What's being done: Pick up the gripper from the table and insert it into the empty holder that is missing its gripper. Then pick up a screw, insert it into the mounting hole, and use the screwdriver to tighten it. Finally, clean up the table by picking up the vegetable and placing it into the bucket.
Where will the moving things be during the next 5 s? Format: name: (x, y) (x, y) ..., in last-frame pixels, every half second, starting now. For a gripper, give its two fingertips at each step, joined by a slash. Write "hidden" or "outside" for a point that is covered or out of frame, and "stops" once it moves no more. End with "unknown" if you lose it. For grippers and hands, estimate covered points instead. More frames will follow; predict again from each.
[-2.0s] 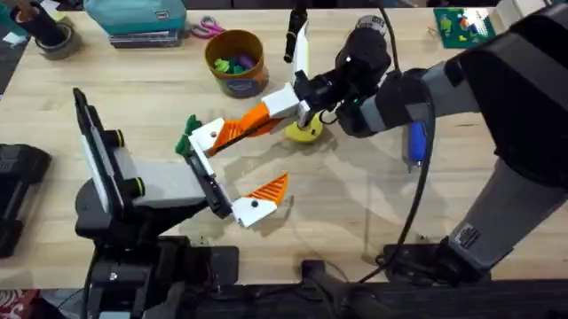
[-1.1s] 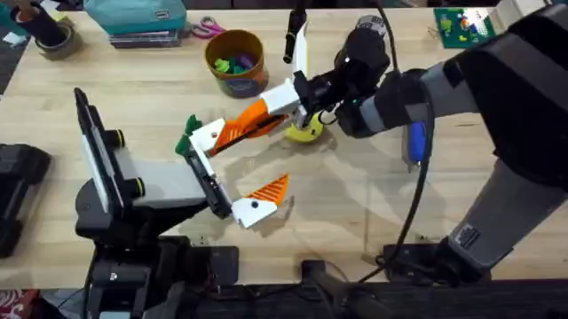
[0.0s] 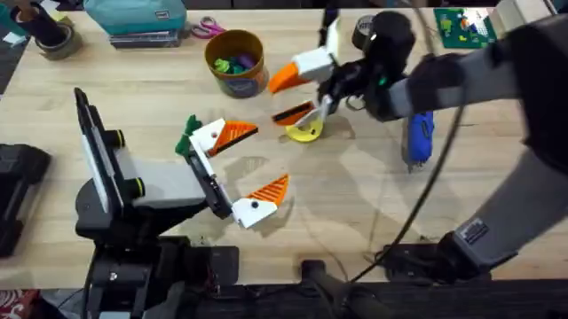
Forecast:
right gripper: (270, 91)/(272, 120) (337, 56)/(337, 94) (377, 95)/(413, 96) (392, 135)/(438, 116) (383, 136)/(421, 122) (332, 144)/(353, 132) (307, 144)/(322, 131) (306, 140)/(317, 130) (308, 137)/(316, 130) (311, 135)/(315, 130) (310, 130)/(314, 126)

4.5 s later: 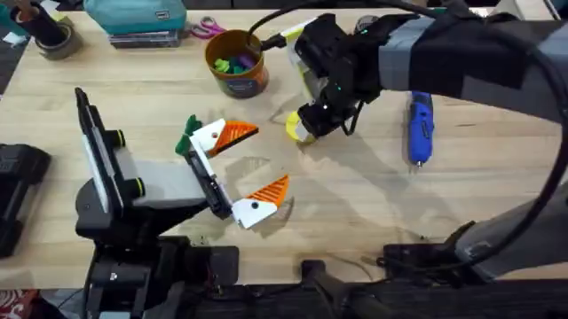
right gripper: (311, 135)/(315, 130) (310, 130)/(314, 126) (309, 126)/(313, 122) (312, 88)/(316, 85) (303, 60)/(306, 58) (267, 72)/(270, 69) (240, 83)/(243, 81) (217, 107)/(222, 105) (215, 113)/(219, 110) (211, 121)/(216, 119) (212, 127)/(216, 124)

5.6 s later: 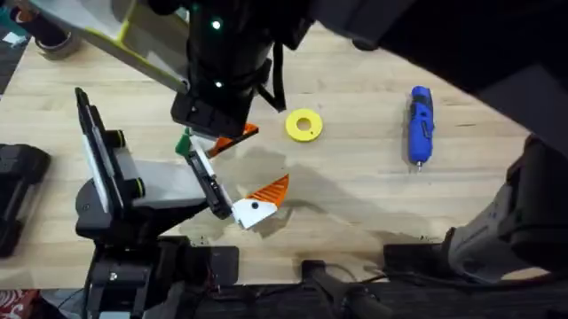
right gripper: (212, 132)/(217, 129) (213, 135)/(217, 132) (213, 136)/(217, 133) (213, 136)/(217, 134) (213, 136)/(217, 134) (213, 137)/(217, 134) (213, 137)/(217, 134) (212, 141)/(217, 132) (211, 146)/(218, 130) (210, 152)/(220, 127) (208, 158)/(223, 121)

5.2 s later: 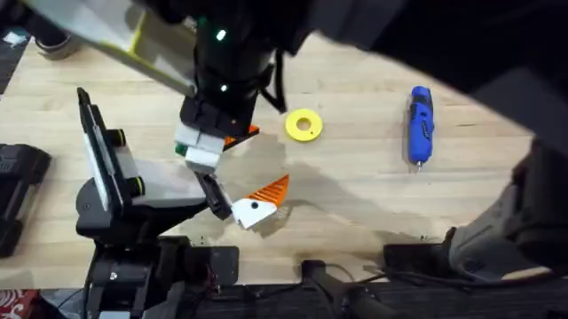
orange gripper finger: (233, 135) (233, 135) (233, 135) (233, 135) (233, 135) (248, 156) stops
small black screw: hidden hidden (216, 136) (216, 136) (216, 136) (228, 159) stops
left gripper: (259, 129)/(288, 174) (259, 129)/(288, 174) (259, 129)/(288, 175) (259, 129)/(288, 175) (259, 129)/(288, 175) (272, 150)/(273, 152) stops
right gripper: (207, 160)/(225, 118) (246, 137)/(268, 87) (297, 123)/(319, 72) (335, 150)/(342, 101) (334, 148)/(340, 99) (371, 124)/(402, 93) (429, 97)/(488, 92) (437, 95)/(491, 100) (403, 112)/(445, 119) (396, 109)/(439, 116) (404, 112)/(433, 116)

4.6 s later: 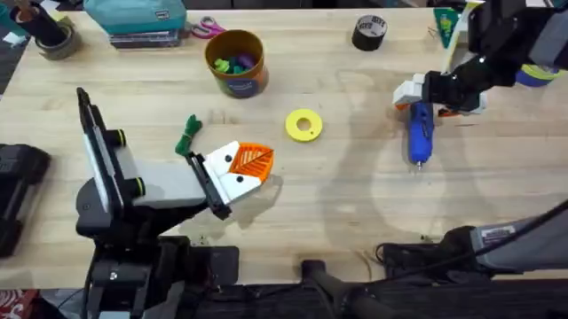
blue electric screwdriver: (421, 126) (421, 126) (444, 64) (463, 15) hidden hidden (211, 7) (200, 27) (189, 46) (184, 56) (179, 65)
right gripper: (396, 107)/(438, 114) (406, 113)/(432, 117) (432, 50)/(461, 52) (453, 0)/(484, 0) outside outside outside outside (161, 8)/(152, 21) (159, 27)/(154, 47) (156, 47)/(157, 74)

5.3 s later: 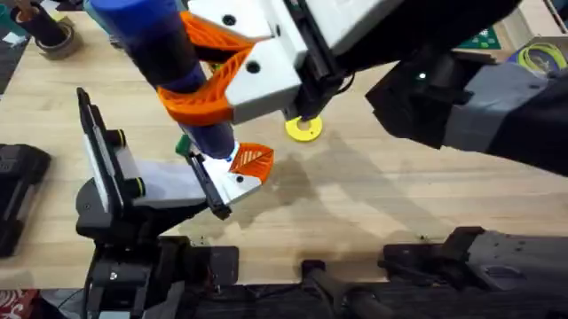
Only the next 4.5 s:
blue electric screwdriver: (177, 71) (172, 71) (175, 77) (180, 85) (180, 85) (182, 88) stops
right gripper: (154, 58)/(158, 90) (153, 62)/(160, 94) (156, 67)/(164, 99) (162, 74)/(169, 106) (162, 74)/(169, 106) (163, 76)/(170, 109) (164, 78)/(172, 110) stops

